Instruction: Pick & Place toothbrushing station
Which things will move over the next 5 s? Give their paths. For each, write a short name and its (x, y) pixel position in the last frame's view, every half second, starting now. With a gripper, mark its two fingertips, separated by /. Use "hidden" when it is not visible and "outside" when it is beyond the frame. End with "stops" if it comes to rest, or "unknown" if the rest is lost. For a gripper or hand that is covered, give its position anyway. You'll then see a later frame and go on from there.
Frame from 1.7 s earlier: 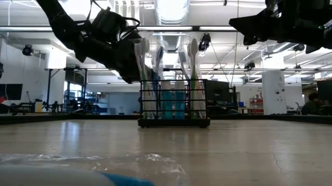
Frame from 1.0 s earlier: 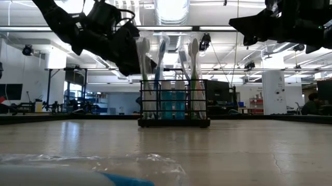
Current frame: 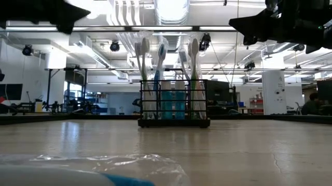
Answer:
wrapped blue and white toothbrush: (57, 176) (57, 176) (57, 176) (57, 176) (57, 176) (57, 176) (57, 176) (57, 176) (57, 176) (63, 172) hidden
robot's left gripper: (95, 17)/(95, 17) (87, 43)/(87, 43) (86, 46)/(86, 46) (87, 46)/(87, 46) (86, 52)/(86, 51) (86, 52)/(86, 52) (86, 52)/(86, 52) stops
robot's right gripper: (229, 22)/(228, 22) (228, 23)/(228, 23) (217, 16)/(217, 16) outside outside outside outside/(15, 39) outside/(35, 123) outside/(42, 164) outside (55, 173)/(58, 172)

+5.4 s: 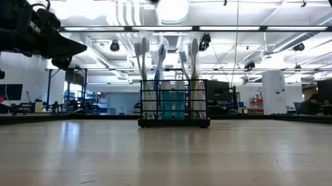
wrapped blue and white toothbrush: hidden hidden (191, 3) (195, 5) (198, 7) (195, 8) (187, 7) (181, 7) (179, 8) (173, 4) (165, 15)
robot's left gripper: (86, 55)/(85, 54) (86, 50)/(86, 50) (86, 51)/(86, 51) (88, 39)/(88, 39) (109, 22)/(108, 19) (154, 9)/(153, 3) (174, 6)/outside outside outside outside outside
robot's right gripper: outside outside (191, 6)/(191, 6) (213, 22)/(213, 23) (212, 21)/(212, 21) (198, 24)/(197, 24) (187, 23)/(187, 23) (181, 25)/(182, 25) (181, 24)/(181, 25) (181, 22)/(182, 24) (188, 24)/(189, 29)

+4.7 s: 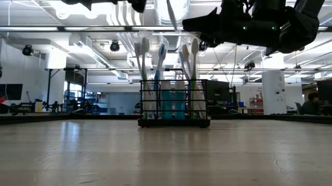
wrapped blue and white toothbrush: (168, 1) (162, 25) (156, 49) (155, 70) (157, 80) stops
robot's left gripper: outside (141, 1)/(141, 0) (147, 28)/(147, 28) (159, 60)/(159, 60) (162, 74)/(162, 74) (158, 80)/(159, 79) (156, 68)/(156, 65) (133, 25)/(130, 23) (90, 11)/(90, 11) (86, 35)/(86, 35) (85, 53)/(85, 53)
robot's right gripper: (182, 21)/(183, 25) (199, 22)/(199, 27) (220, 28)/(220, 28) (220, 28)/(220, 28) (220, 29)/(220, 29) (220, 28)/(220, 28) (220, 29)/(220, 29) (220, 30)/(220, 30) (228, 30)/(228, 30) (250, 31)/(250, 31) (252, 43)/(252, 43)

